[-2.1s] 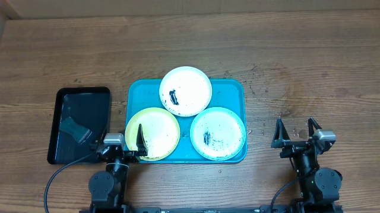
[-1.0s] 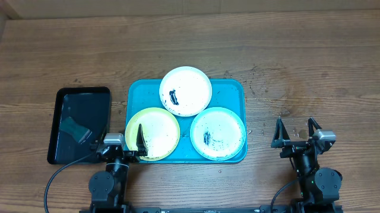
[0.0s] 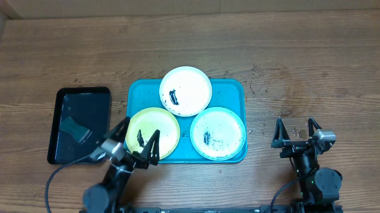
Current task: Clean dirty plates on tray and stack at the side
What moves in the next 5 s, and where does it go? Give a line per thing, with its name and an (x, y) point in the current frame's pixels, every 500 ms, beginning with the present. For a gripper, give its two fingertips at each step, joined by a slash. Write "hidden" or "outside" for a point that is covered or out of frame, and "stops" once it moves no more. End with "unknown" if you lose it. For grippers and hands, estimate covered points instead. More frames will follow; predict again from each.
robot's left gripper: (129, 117)/(156, 129) (89, 113)/(126, 116) (69, 96)/(107, 85) (47, 122)/(75, 100) (63, 142)/(80, 117) (77, 146)/(92, 123) (81, 140)/(88, 129) (81, 141)/(87, 133) (82, 137)/(85, 133) (67, 133)/(81, 113) (72, 125)/(75, 121)

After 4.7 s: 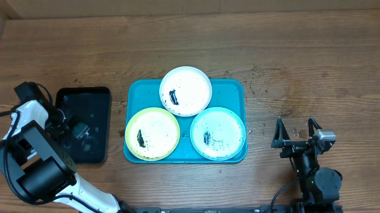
green sponge: (75, 127) (75, 127) (79, 128) (83, 128) (87, 129) (87, 130) (88, 134) (87, 133) (88, 134) stops
robot's left gripper: (72, 124)/(74, 122) (66, 133)/(81, 111) (69, 125)/(73, 120) (85, 126)/(86, 123) (73, 132)/(86, 112) (72, 132)/(84, 114) (80, 127)/(80, 126) (74, 141)/(89, 119) (80, 141)/(89, 127) (90, 143)/(98, 129) (94, 144)/(104, 124)

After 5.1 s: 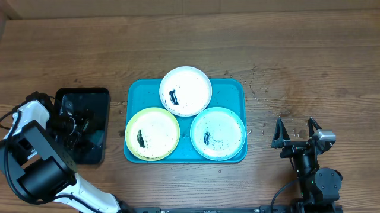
green sponge: (90, 137) (88, 137) (90, 136) (89, 135) (85, 127) (86, 117) (87, 112) (81, 107) (80, 115) (76, 119) (68, 113)
robot's left gripper: (93, 146)/(105, 122) (101, 138)/(101, 136) (93, 144)/(103, 123) (91, 138)/(94, 132) (90, 133)/(90, 133) (78, 101)/(79, 101) (89, 110)/(89, 110) (83, 104)/(83, 104) (81, 120)/(81, 120) (68, 112)/(68, 112) (84, 116)/(84, 115)

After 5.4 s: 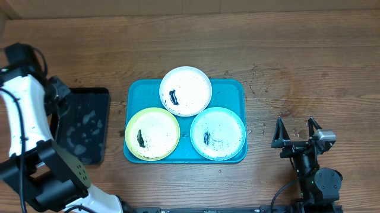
green sponge: (62, 108) hidden (62, 101) (106, 108) (146, 127) (156, 140) stops
robot's left gripper: (61, 105)/(61, 105) (66, 108)/(66, 108) (64, 109)/(64, 109) (101, 95)/(101, 95) (160, 133)/(160, 133) (158, 130)/(158, 130) (152, 139)/(166, 135) (114, 98)/(145, 85) (76, 101)/(105, 82) stops
robot's right gripper: (279, 119)/(309, 119) (279, 119)/(309, 119) (279, 119)/(309, 119) (279, 119)/(309, 119) (279, 119)/(309, 119) (279, 119)/(309, 119) (279, 119)/(309, 119) (279, 119)/(309, 119) (272, 121)/(295, 115) (275, 131)/(290, 116) (259, 92)/(276, 92)

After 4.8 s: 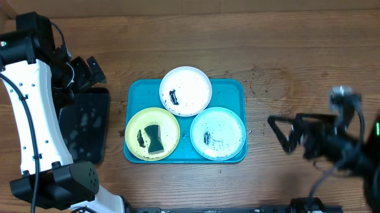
robot's left gripper: (77, 101)/(105, 81) (78, 101)/(106, 81) (80, 99)/(108, 81) (87, 96)/(112, 82) (87, 96)/(113, 81) (95, 99)/(115, 87) (130, 119)/(141, 114) (152, 137)/(162, 132) (154, 137)/(164, 133) (153, 139)/(162, 135) (155, 141)/(160, 138)
robot's right gripper: (269, 117)/(295, 113) (226, 96)/(236, 96) (173, 109)/(194, 106) (174, 121)/(186, 119) (173, 126)/(182, 124) (179, 131)/(185, 130) (184, 128)/(184, 128) stops

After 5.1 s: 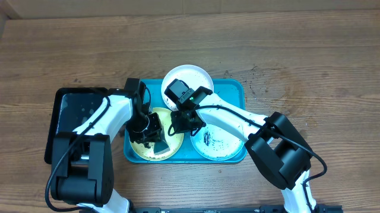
green sponge: (159, 141) (144, 146) (148, 125) (159, 134) (129, 140) (116, 106) (102, 112) (88, 117) (75, 123) (75, 123) (78, 125)
yellow plate: (157, 134) (155, 134) (156, 134) (156, 134) (156, 134) (155, 132) (155, 120) (154, 108) (154, 96) (153, 117) (189, 95)
robot's left gripper: (155, 141)/(159, 139) (138, 142)/(138, 142) (146, 119)/(146, 119) (154, 129)/(154, 129) (120, 135)/(121, 135) (107, 101)/(107, 101) (81, 112)/(81, 112) (67, 119)/(67, 119) (68, 119)/(68, 119) (69, 119)/(69, 119) (71, 121)/(71, 120)
robot's right gripper: (183, 128)/(183, 128) (182, 129)/(182, 129) (182, 129)/(182, 129) (182, 129)/(182, 129) (182, 130)/(182, 130) (182, 124)/(182, 124) (186, 95)/(186, 95) (172, 96)/(172, 96) (167, 88)/(167, 88) (179, 100)/(179, 100) (259, 83)/(259, 83)

